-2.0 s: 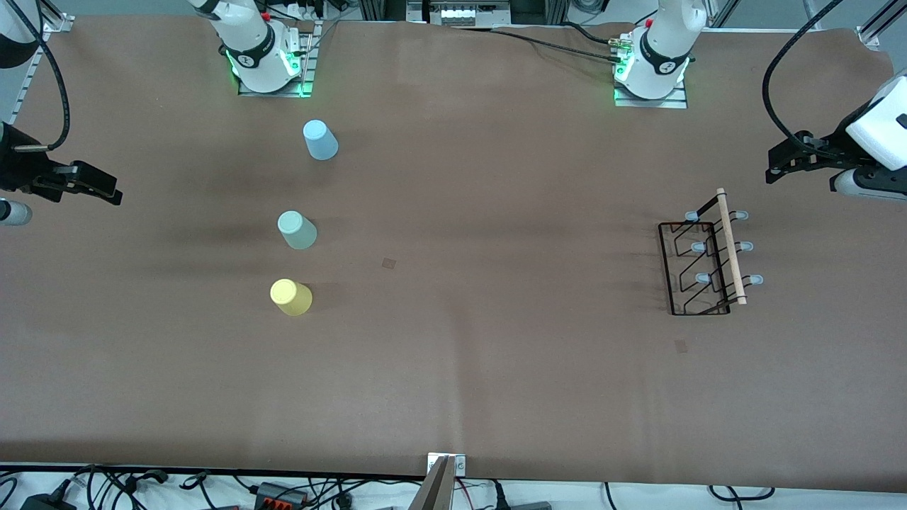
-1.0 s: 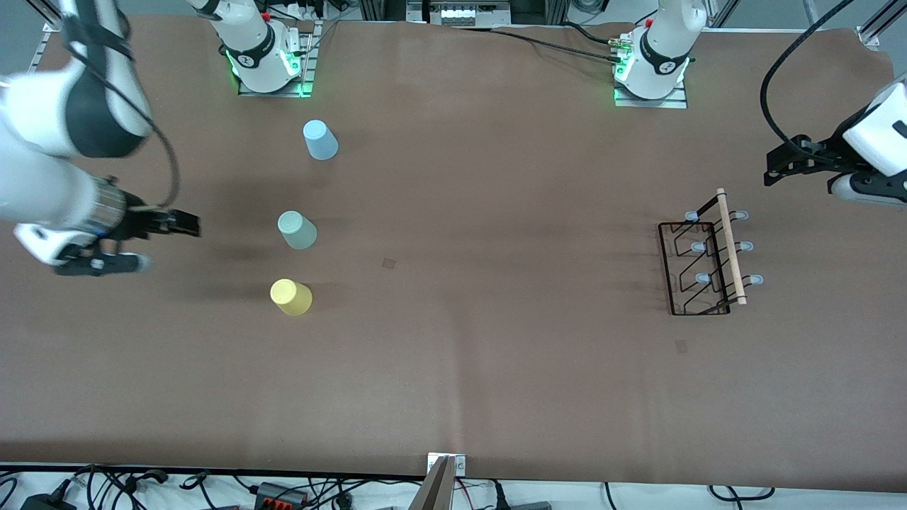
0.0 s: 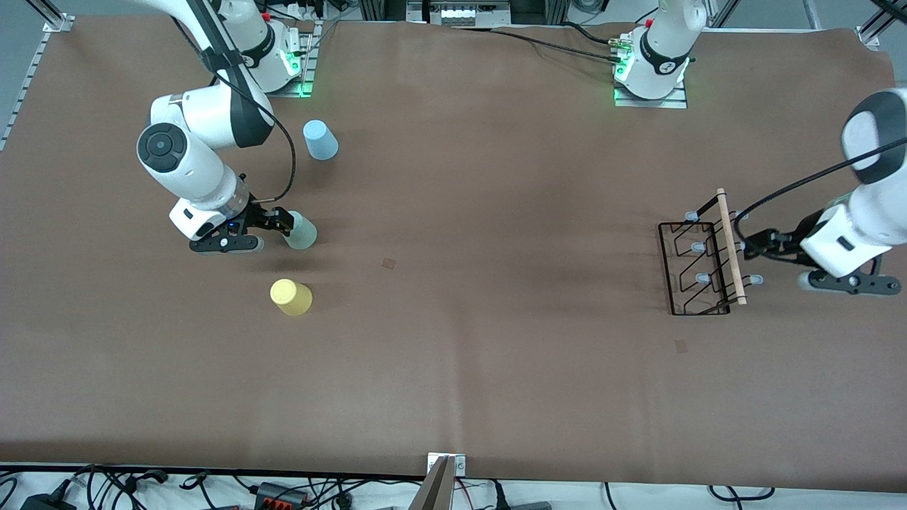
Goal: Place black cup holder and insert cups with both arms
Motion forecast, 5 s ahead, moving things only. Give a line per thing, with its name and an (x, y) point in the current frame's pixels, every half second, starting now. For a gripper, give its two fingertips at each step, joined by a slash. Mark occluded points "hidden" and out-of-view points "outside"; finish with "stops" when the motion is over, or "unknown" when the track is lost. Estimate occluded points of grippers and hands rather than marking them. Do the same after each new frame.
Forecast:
black wire cup holder with wooden handle: (706, 259) (706, 259) (706, 259) (706, 259) (708, 261) (707, 265) (647, 252) (536, 236) (492, 234) (483, 232) (483, 232)
pale green cup: (296, 229) (296, 229) (296, 229) (296, 229) (297, 229) (299, 229) (296, 228) (278, 220) (264, 212) (264, 214) (299, 203)
robot's left gripper: (747, 254)/(796, 258) (730, 270)/(775, 273) (718, 267)/(761, 269) (712, 267)/(750, 268) (722, 266)/(731, 266) (733, 268)/(740, 268) (654, 256)/(662, 257) (538, 238)/(546, 239) (488, 240)/(495, 240) (472, 237)/(495, 239) (554, 257)/(602, 259)
robot's right gripper: (246, 235)/(286, 233) (257, 236)/(296, 234) (272, 241)/(310, 240) (282, 236)/(319, 235) (279, 226)/(315, 226) (278, 220)/(314, 220) (282, 223)/(308, 223) (259, 210)/(287, 210) (244, 201)/(274, 200) (245, 204)/(274, 203) (268, 196)/(298, 199)

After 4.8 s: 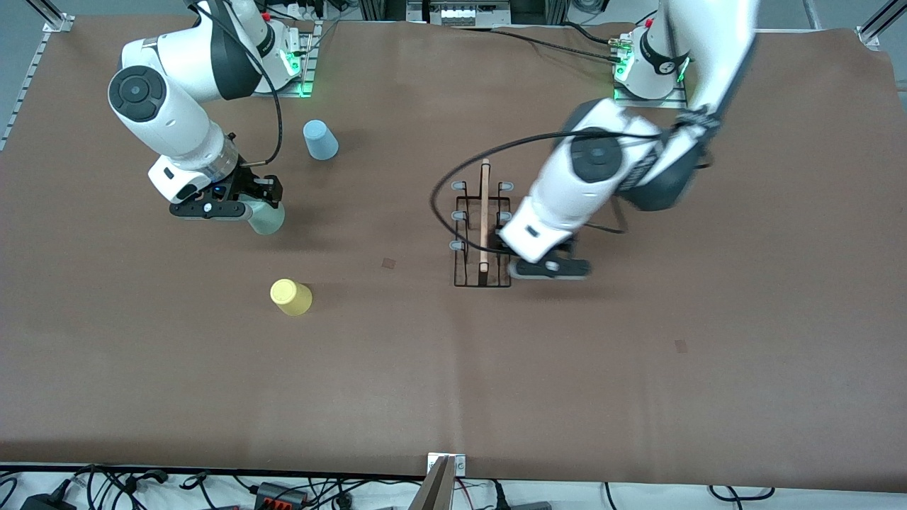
pale green cup: (264, 215) (353, 186) (424, 169) (453, 179) (456, 187) (460, 195) stops
robot's left gripper: (500, 252)/(541, 253) (630, 265)/(682, 268) (730, 230)/(791, 241) (765, 192)/(823, 208) (748, 178)/(806, 189) (768, 165)/(827, 176) (765, 174)/(824, 184) stops
robot's right gripper: (245, 204)/(274, 205) (341, 164)/(371, 170) (420, 158)/(446, 167) (447, 162)/(471, 171) (443, 161)/(476, 174) (386, 190)/(425, 203) (248, 267)/(291, 271) (271, 289)/(310, 290) (261, 291)/(300, 292) (264, 295)/(303, 295) (272, 298)/(298, 297)

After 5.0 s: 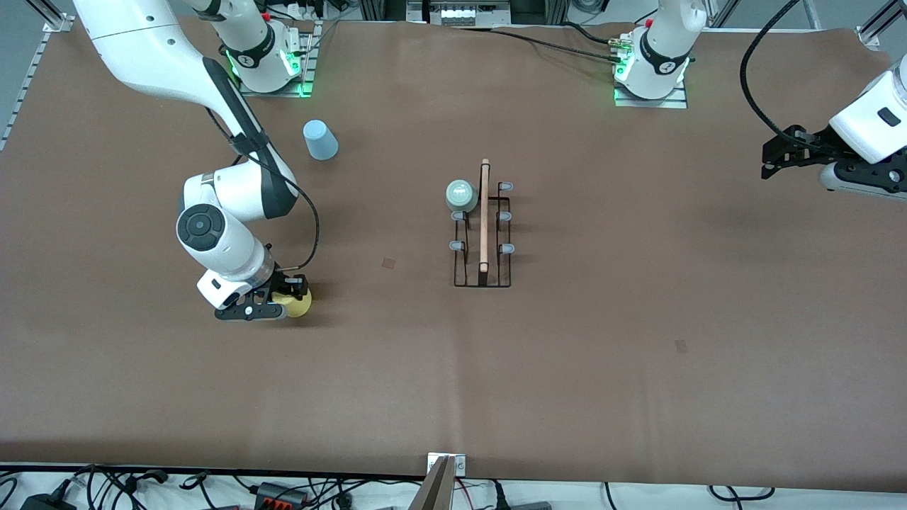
yellow cup: (292, 299) (350, 267) (425, 237) (449, 241) (454, 246) (459, 249) stops
robot's right gripper: (272, 298)/(298, 297) (303, 272)/(332, 276) (417, 217)/(444, 227) (432, 230)/(458, 238) (436, 235)/(466, 245) (293, 237)/(337, 253) (60, 202)/(114, 212) (41, 178)/(95, 187) (61, 179)/(115, 185) (56, 179)/(111, 183) (50, 177)/(106, 181)

